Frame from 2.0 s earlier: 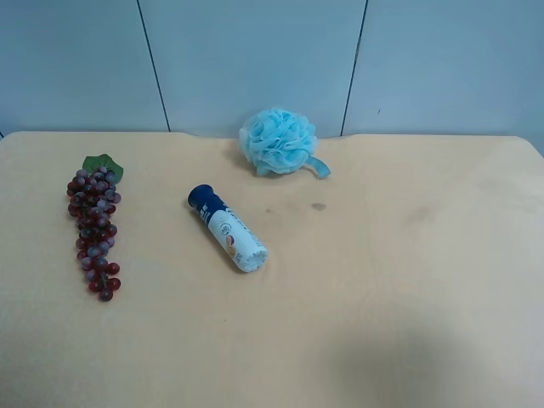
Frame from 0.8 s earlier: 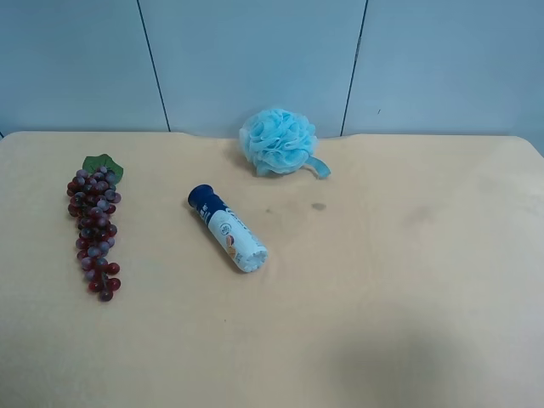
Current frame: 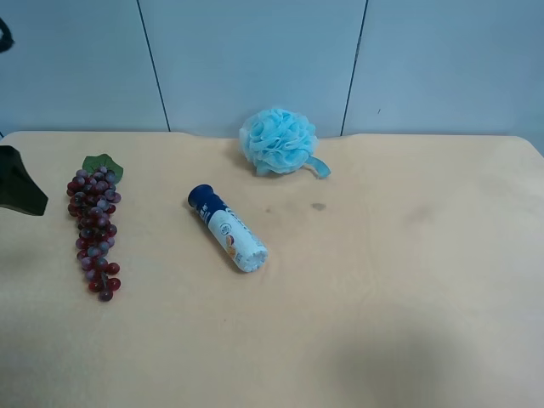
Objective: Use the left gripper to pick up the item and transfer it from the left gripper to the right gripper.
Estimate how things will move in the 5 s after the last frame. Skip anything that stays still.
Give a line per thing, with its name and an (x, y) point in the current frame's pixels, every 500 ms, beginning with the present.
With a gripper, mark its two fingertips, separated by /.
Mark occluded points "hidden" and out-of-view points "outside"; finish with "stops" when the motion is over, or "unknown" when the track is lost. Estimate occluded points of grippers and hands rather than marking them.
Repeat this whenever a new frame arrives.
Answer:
bunch of red grapes: (96, 219) (96, 219) (96, 219) (96, 219) (98, 218) (93, 214) (66, 220) (42, 192) (65, 194) (113, 213) (145, 244)
left gripper: (0, 223)/(42, 213) (31, 247)/(110, 239) (61, 256)/(133, 248) (63, 261)/(131, 257) (88, 259)/(108, 257) (78, 252)/(96, 250) (33, 223)/(49, 220) outside (19, 162)/(27, 153) (74, 191)/(84, 180) (114, 225)/(126, 211)

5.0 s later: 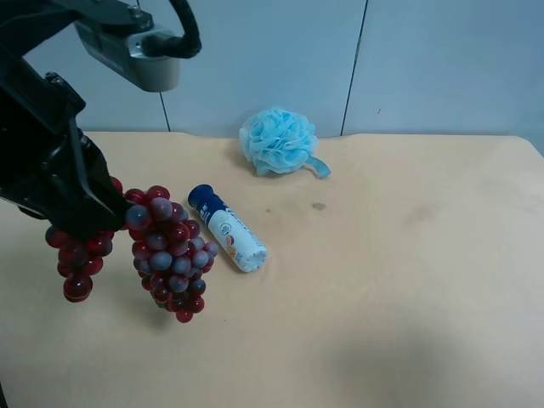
bunch of red grapes: (148, 247) (168, 226) (168, 219) (176, 192) (185, 169) (194, 164) (204, 163) (206, 164) (208, 174) (192, 187) (193, 203)
left gripper: (117, 228)/(129, 213) (139, 199)/(151, 182) (143, 191)/(155, 174) (150, 158)/(161, 138) (160, 132)/(170, 111) (178, 131)/(189, 108) (194, 125)/(206, 104) (194, 123)/(207, 101) (188, 125)/(205, 99) (107, 89)/(123, 65) outside
right gripper: outside outside (391, 226)/(442, 155) (275, 231)/(321, 150) (222, 224)/(270, 145) (195, 224)/(240, 141) (180, 235)/(219, 158) (190, 212)/(204, 187) stops

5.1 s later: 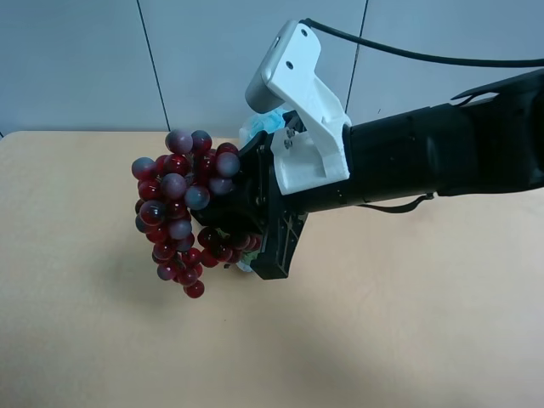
bunch of red grapes: (193, 207) (194, 207) (197, 205) (202, 201) (211, 192) (229, 170) (276, 177) (360, 190) (410, 182) (431, 168) (404, 190)
right gripper: (191, 212)/(204, 188) (191, 212)/(204, 188) (195, 210)/(207, 187) (201, 206)/(213, 184) (210, 196)/(224, 177) (220, 171)/(235, 157) (263, 178)/(280, 166) (341, 188)/(359, 178) (392, 177)/(410, 169) (417, 161)/(436, 155) (391, 184)/(409, 180)

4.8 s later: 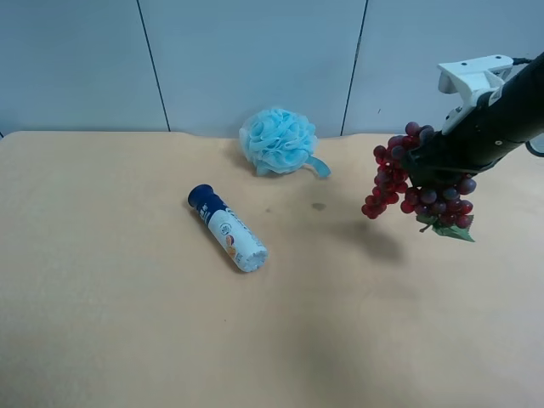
bunch of red grapes: (417, 180) (389, 201) (377, 224) (371, 235) stops
right gripper: (406, 174)/(424, 170) (375, 194)/(393, 191) (358, 217)/(376, 213) (353, 220)/(410, 209) (383, 185)/(450, 174) (464, 208)/(542, 198) (516, 276)/(542, 260) outside outside outside outside

